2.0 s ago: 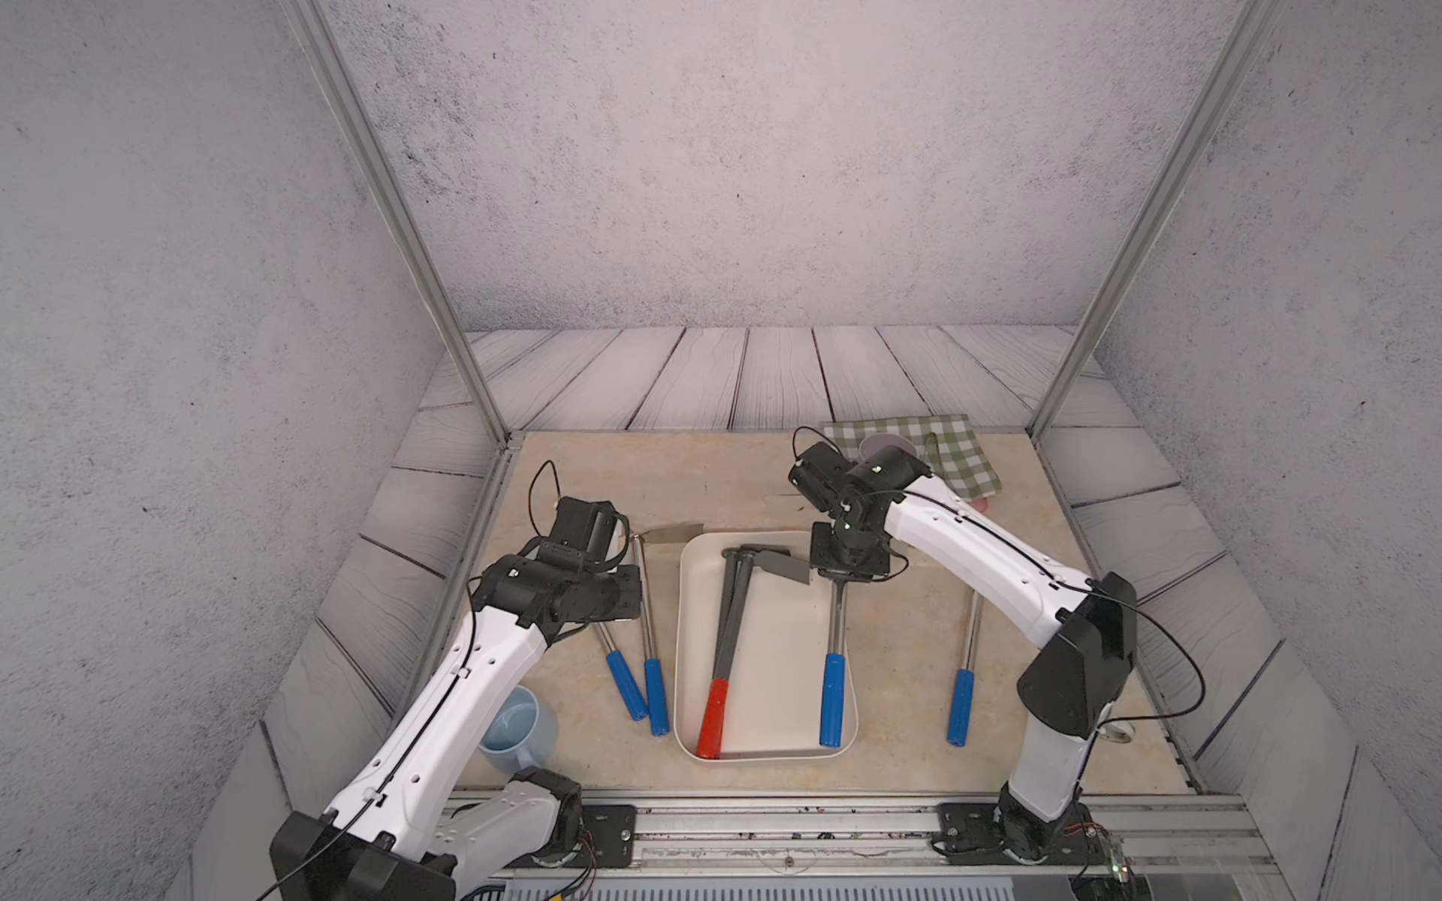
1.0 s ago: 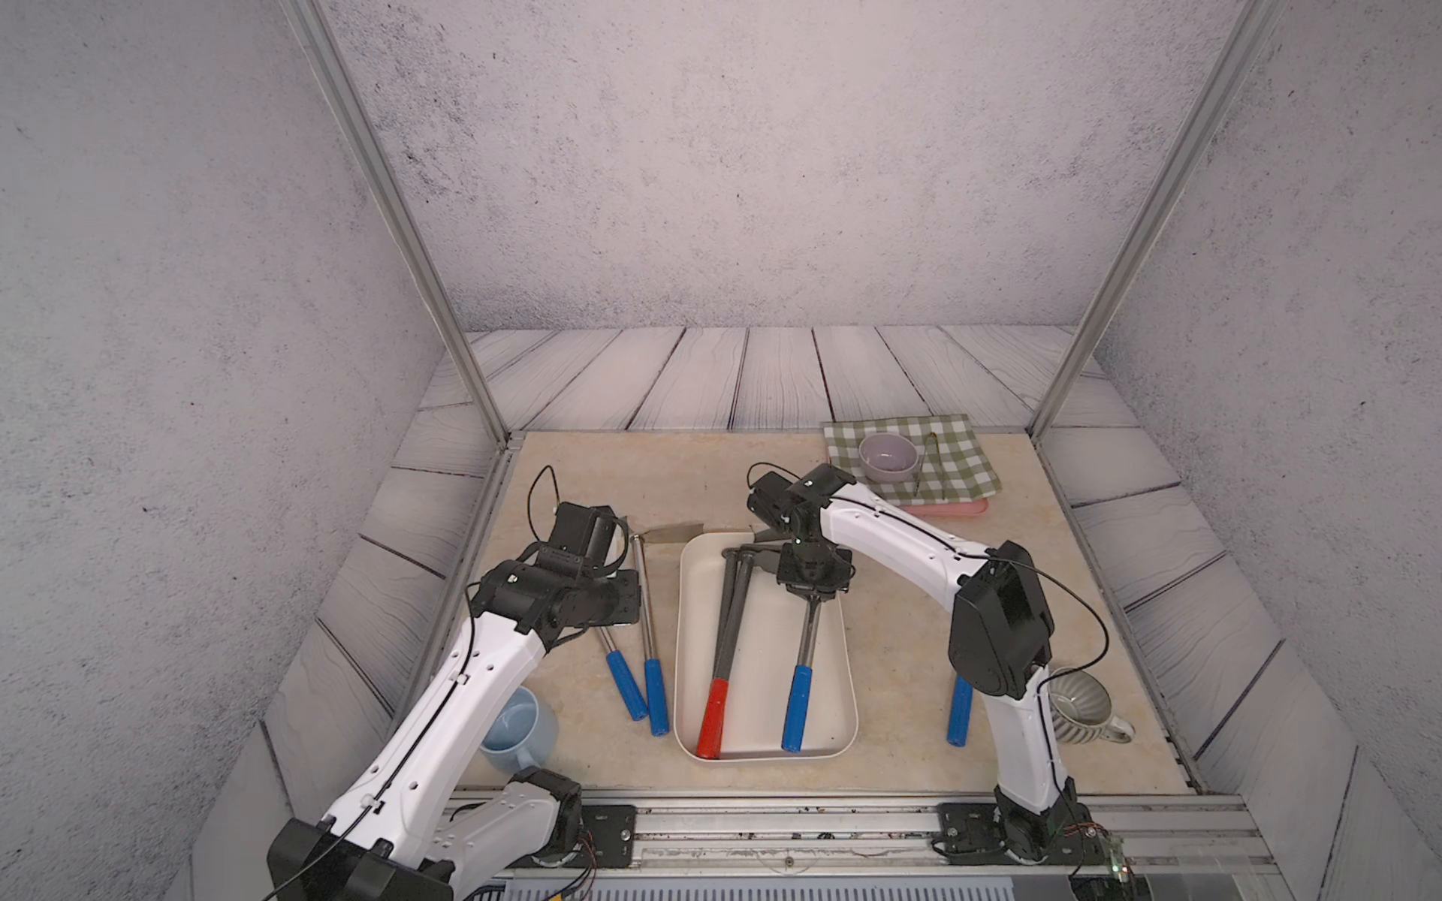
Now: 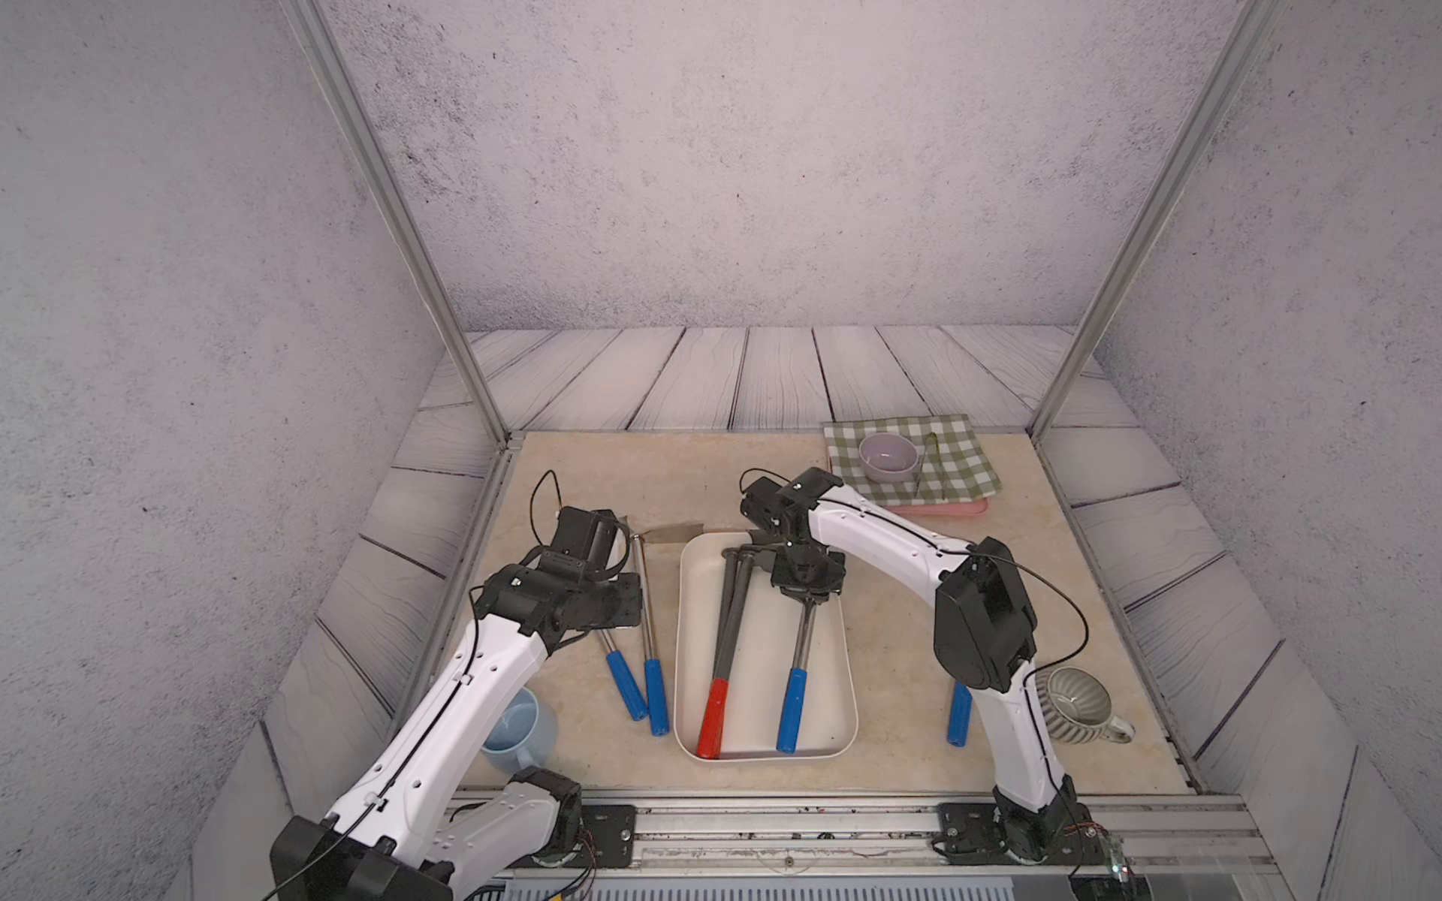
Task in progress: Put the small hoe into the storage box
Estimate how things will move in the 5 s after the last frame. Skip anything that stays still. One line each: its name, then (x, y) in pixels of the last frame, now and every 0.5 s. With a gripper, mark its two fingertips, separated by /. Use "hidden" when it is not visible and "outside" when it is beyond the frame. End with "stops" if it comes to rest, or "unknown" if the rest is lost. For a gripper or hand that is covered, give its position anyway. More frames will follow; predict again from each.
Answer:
robot's left gripper: (613, 602)/(637, 601) (648, 603)/(671, 600) (664, 606)/(685, 603) (677, 606)/(686, 605) stops
robot's right gripper: (805, 600)/(817, 601) (800, 604)/(813, 606) (799, 606)/(811, 608) (799, 607)/(811, 609) (794, 610)/(807, 612) (799, 613)/(811, 617) (799, 614)/(811, 617) (796, 616)/(812, 619) (787, 618)/(816, 623) (810, 565)/(845, 577) (788, 589)/(819, 603)

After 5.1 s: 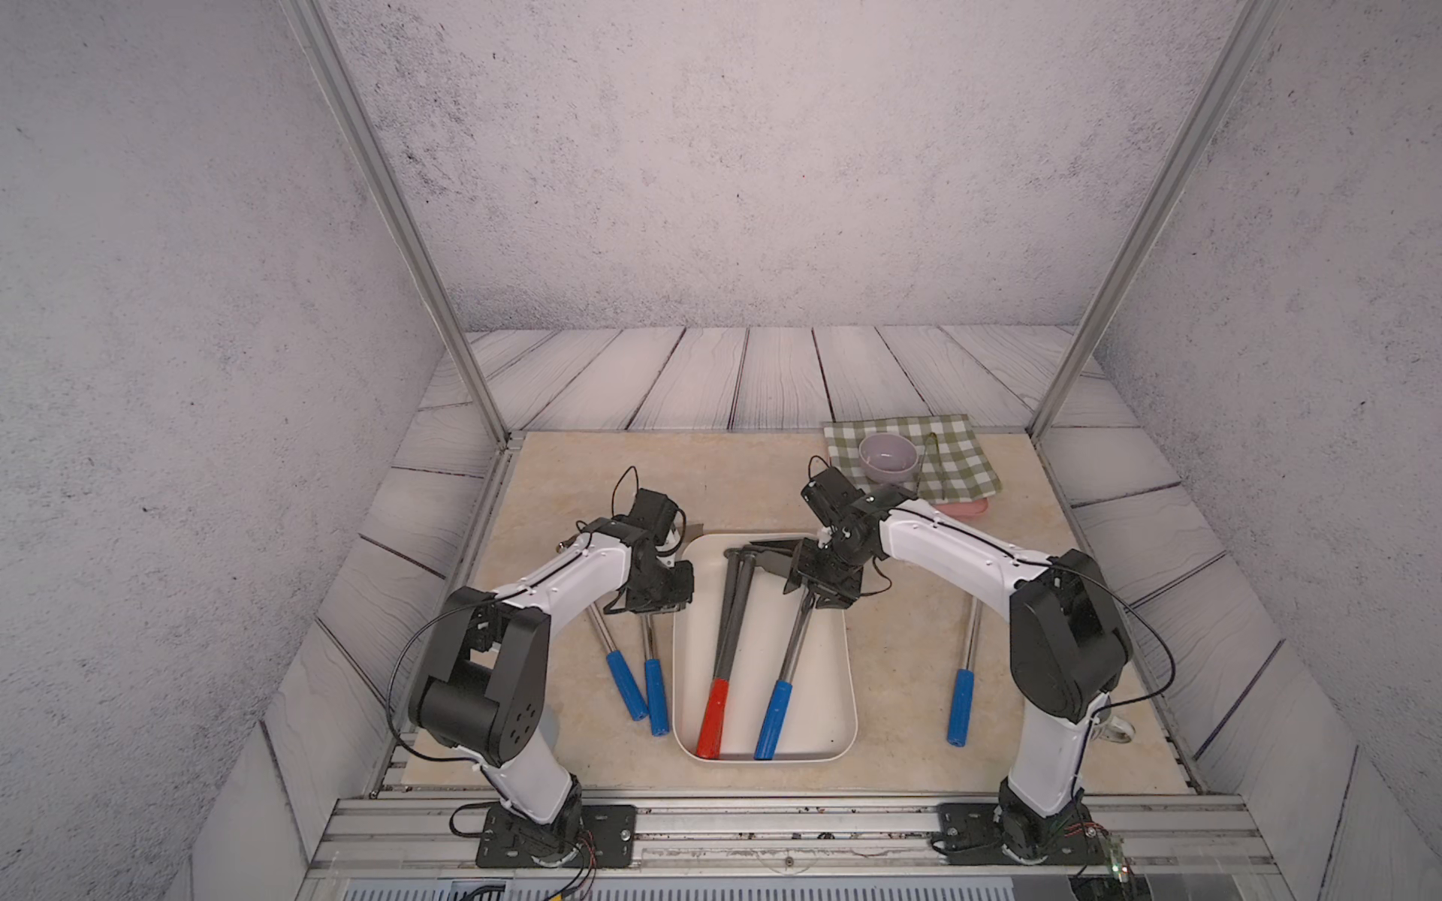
robot's left gripper: (682, 605)/(683, 605) (682, 605)/(684, 605) (682, 603)/(684, 603) (683, 602)/(685, 601) (684, 601)/(685, 601) (683, 601)/(685, 601) (683, 601)/(685, 601) (677, 586)/(687, 585) (663, 581)/(676, 580) (654, 591)/(668, 590) (648, 595)/(663, 594)
robot's right gripper: (785, 591)/(815, 605) (786, 603)/(806, 614) (790, 611)/(801, 616) (788, 612)/(803, 618) (790, 602)/(819, 612) (809, 547)/(844, 558) (883, 538)/(909, 549) (947, 562)/(981, 580) (974, 582)/(1006, 603) (969, 582)/(1000, 603) (963, 575)/(993, 595)

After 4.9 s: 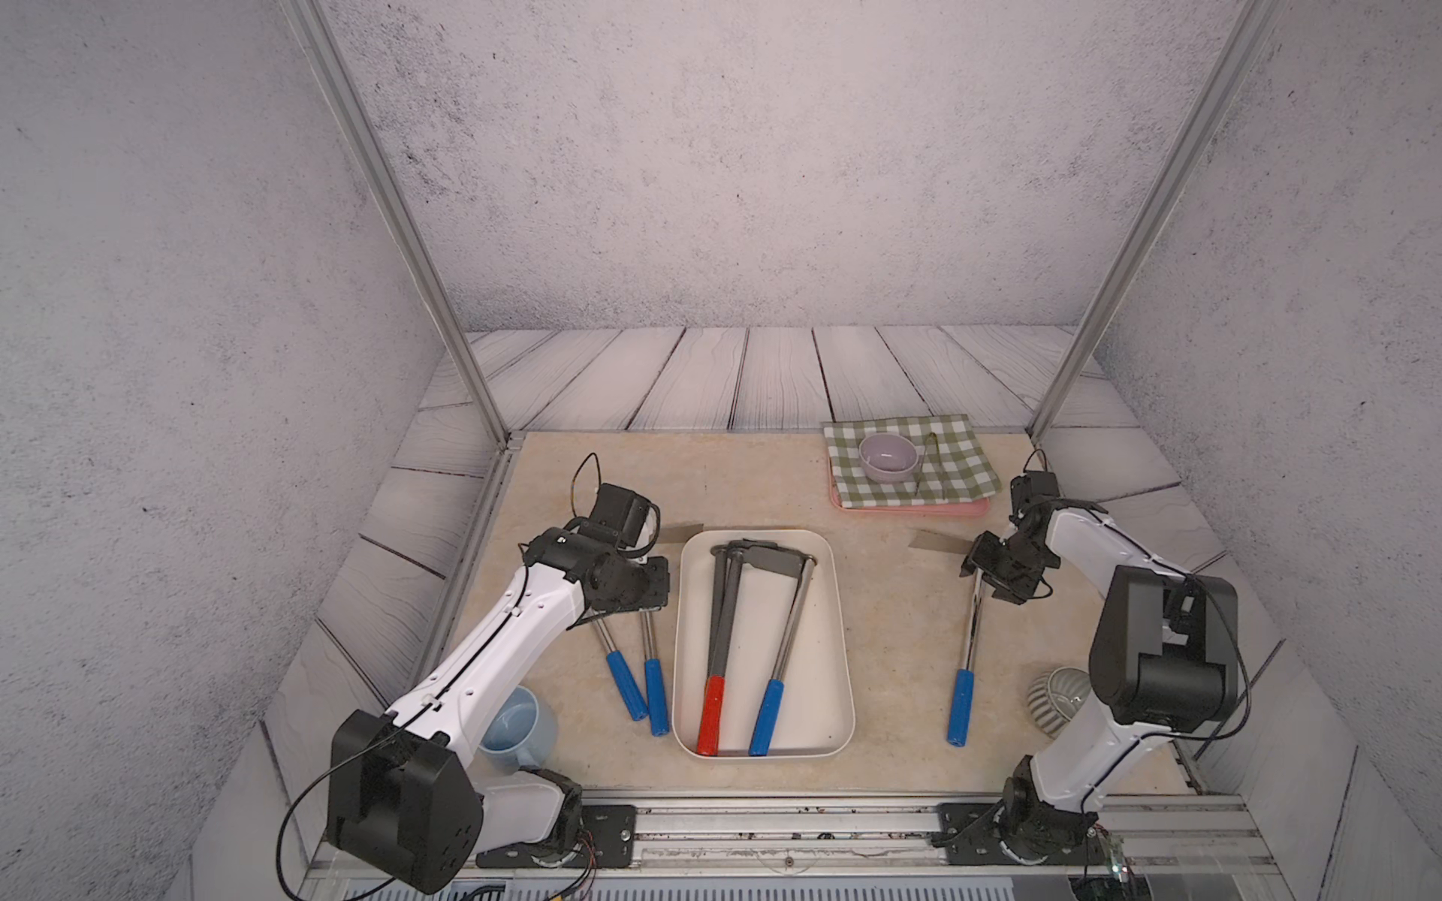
small hoe with blue handle: (964, 637) (964, 637) (964, 637) (963, 637) (959, 633) (960, 622) (926, 606) (870, 619) (842, 617) (836, 624) (841, 630)
robot's right gripper: (964, 574)/(994, 594) (959, 590)/(988, 608) (961, 597)/(984, 610) (965, 600)/(982, 610) (968, 605)/(980, 612) (973, 583)/(986, 590) (934, 554)/(947, 559) (871, 569)/(886, 571) (843, 565)/(857, 566) (842, 573)/(856, 573) (849, 579)/(863, 580)

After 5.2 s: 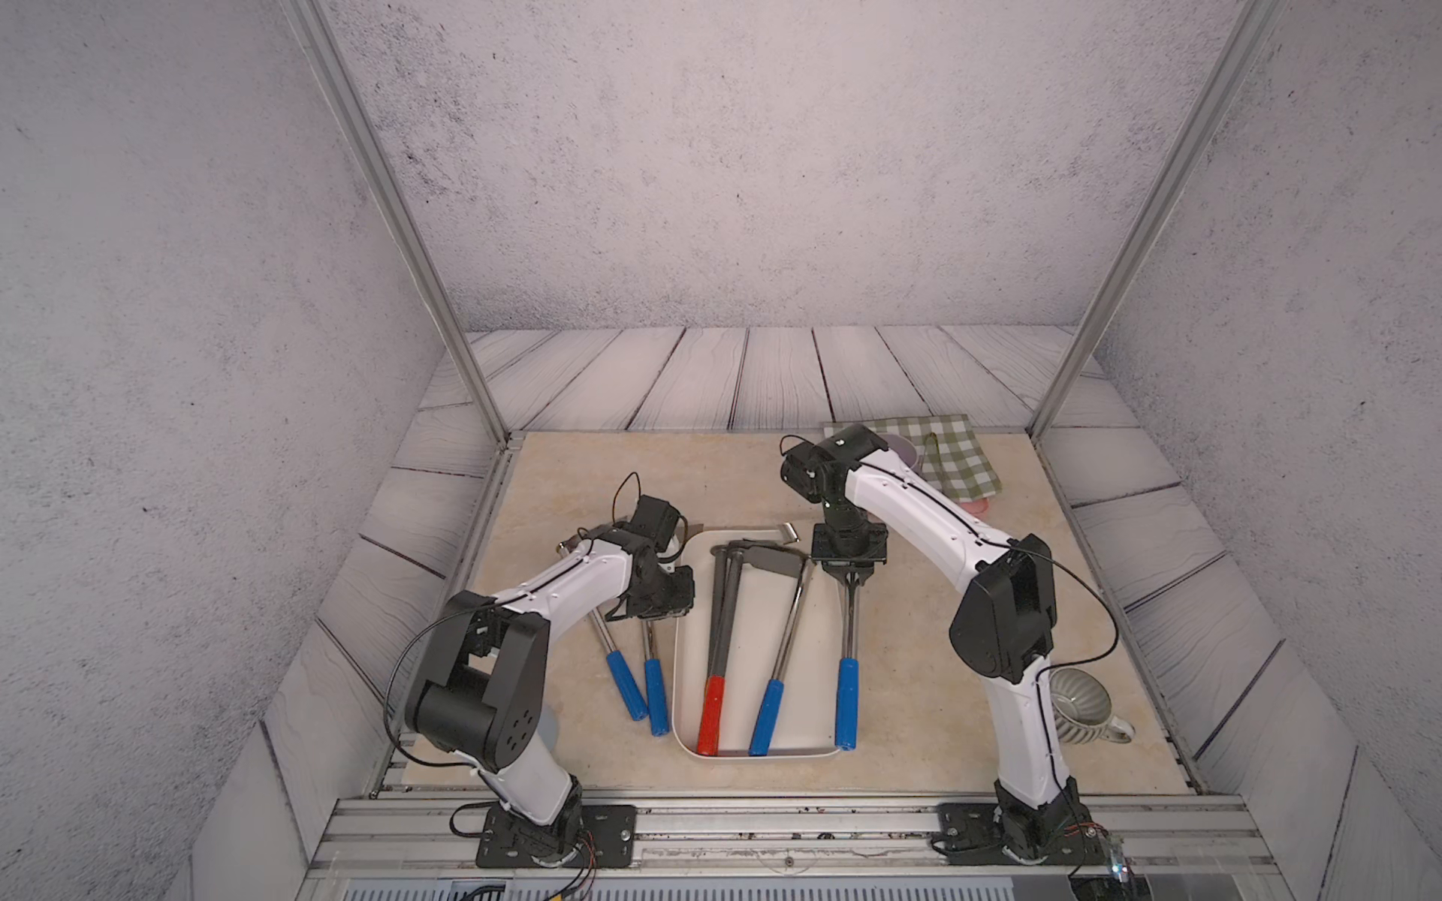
small hoe with blue handle: (843, 633) (836, 626) (830, 628) (812, 631) stops
robot's right gripper: (848, 581)/(862, 582) (842, 574)/(856, 575) (839, 581)/(853, 581) (817, 577)/(830, 577) (802, 589)/(815, 590) (804, 599)/(816, 600) (806, 612)/(830, 613) (809, 603)/(834, 607) (808, 610)/(829, 613) (822, 567)/(857, 574) (871, 582)/(908, 589)

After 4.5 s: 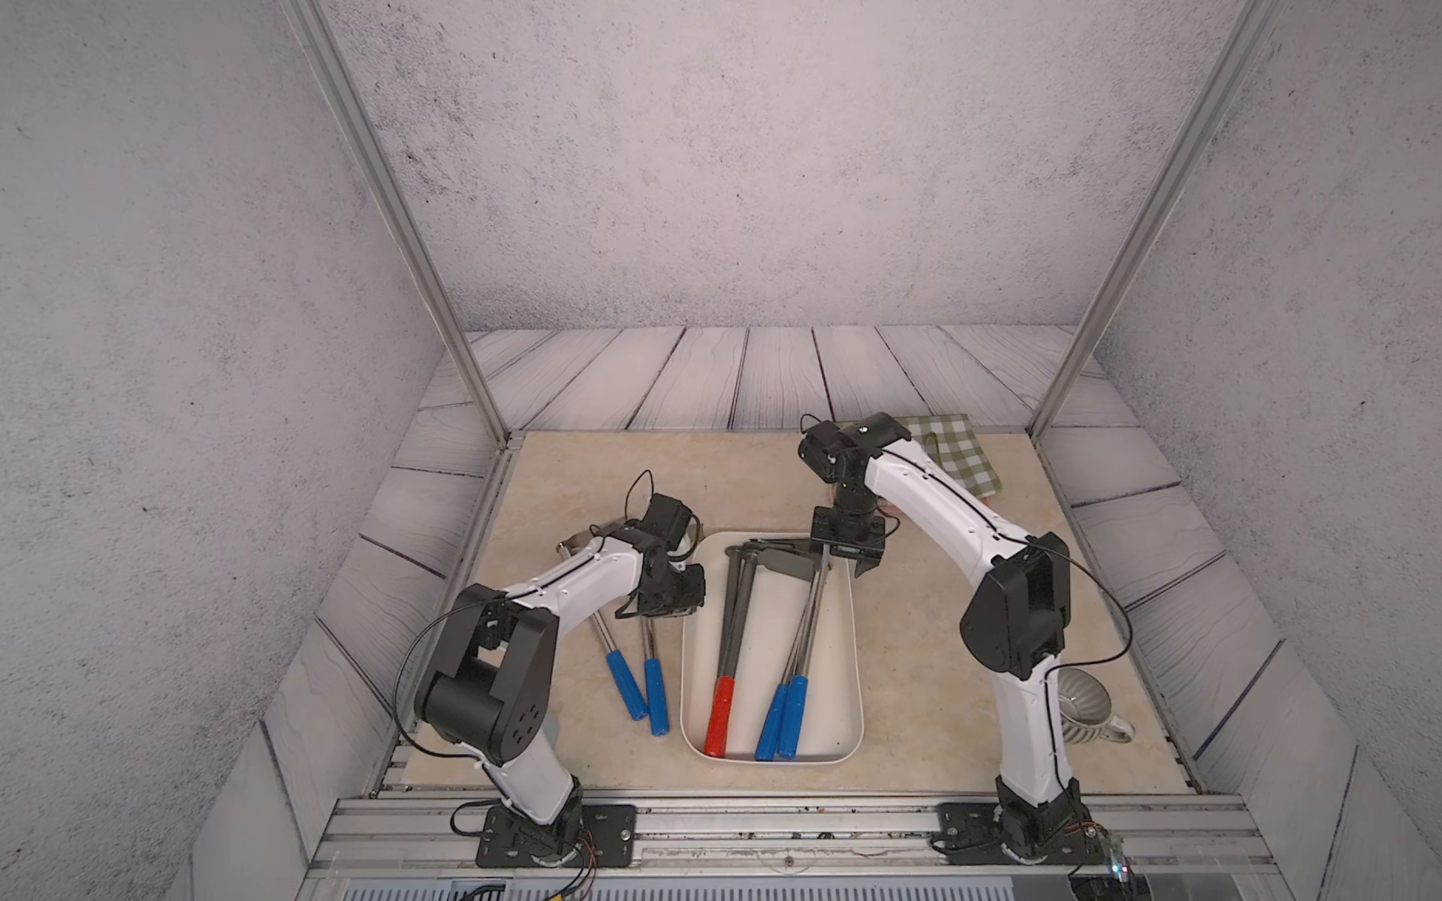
small hoe with blue handle: (786, 649) (795, 643) (803, 636) (809, 631) stops
small hoe with blue handle: (800, 646) (807, 641) (814, 636) (820, 631) stops
white storage box: (773, 646) (781, 641) (789, 636) (796, 630) stops
dark hoe with red handle: (737, 640) (744, 635) (751, 629) (758, 623) stops
robot's left gripper: (692, 608)/(694, 608) (694, 608)/(696, 608) (706, 603)/(708, 603) (719, 592)/(721, 592) (701, 550)/(722, 547) (624, 579)/(655, 574) (615, 599)/(645, 594) (626, 570)/(653, 566) (632, 576)/(655, 573) stops
robot's right gripper: (822, 567)/(857, 574) (871, 582)/(908, 589) (886, 587)/(924, 595) (890, 584)/(930, 593) (891, 571)/(935, 581) (899, 552)/(944, 561) (899, 545)/(945, 554) (900, 554)/(945, 562) stops

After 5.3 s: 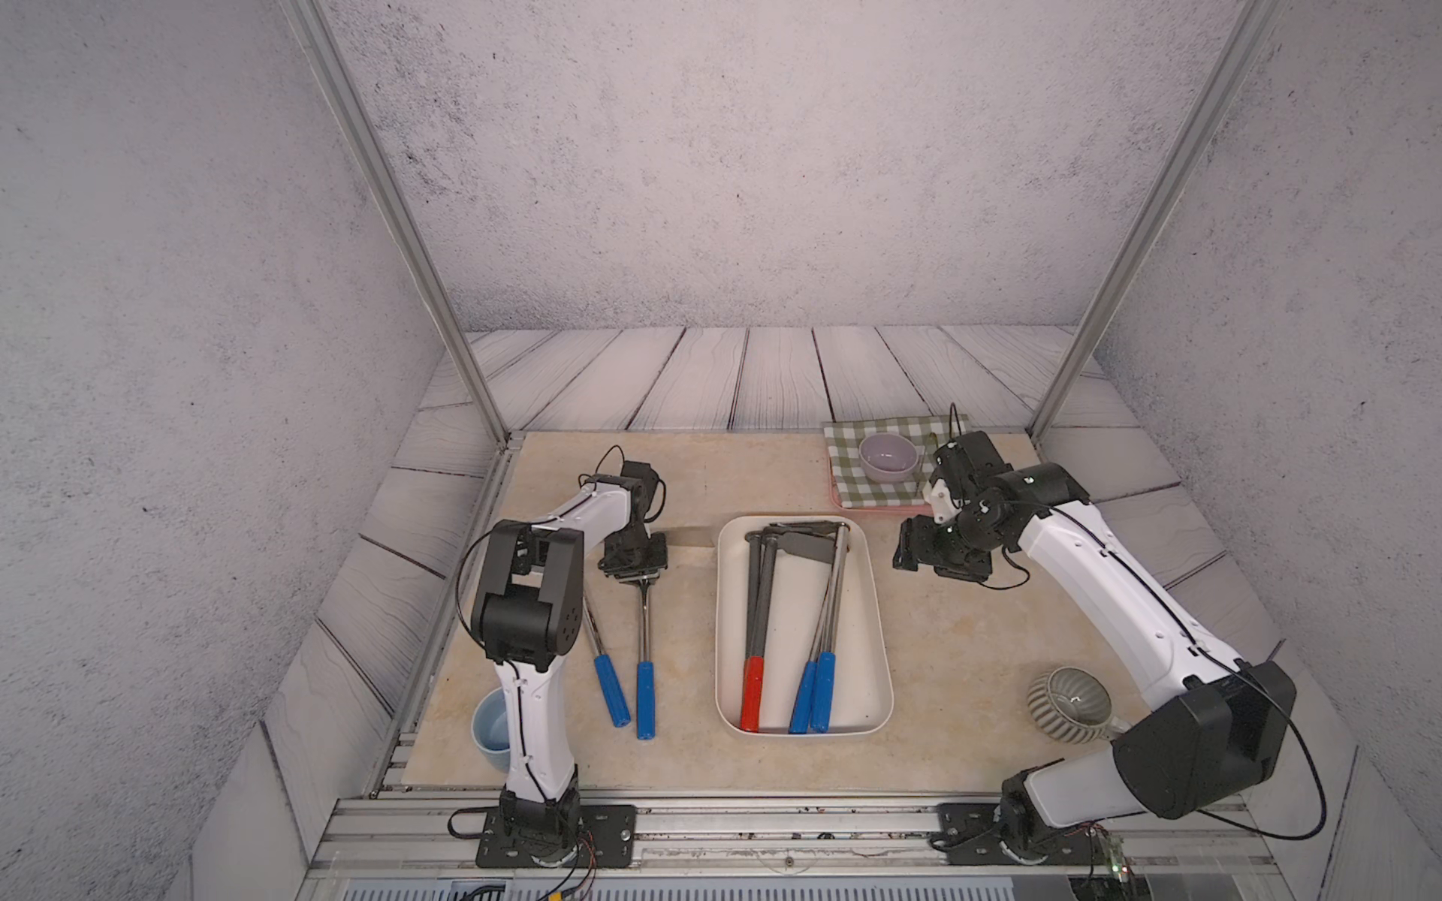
small hoe with blue handle: (651, 633) (672, 616) (692, 599) (721, 591) (735, 603) (735, 610) (737, 609) (739, 608) (741, 610) (746, 615) (752, 620)
robot's left gripper: (641, 583)/(653, 581) (640, 546)/(653, 544) (657, 535)/(670, 532) (706, 538)/(719, 534) (706, 548)/(720, 545) (704, 558)/(717, 556) (706, 554)/(719, 552) (711, 556)/(723, 554) (710, 555)/(723, 553) (711, 561)/(724, 559) (722, 564)/(735, 562)

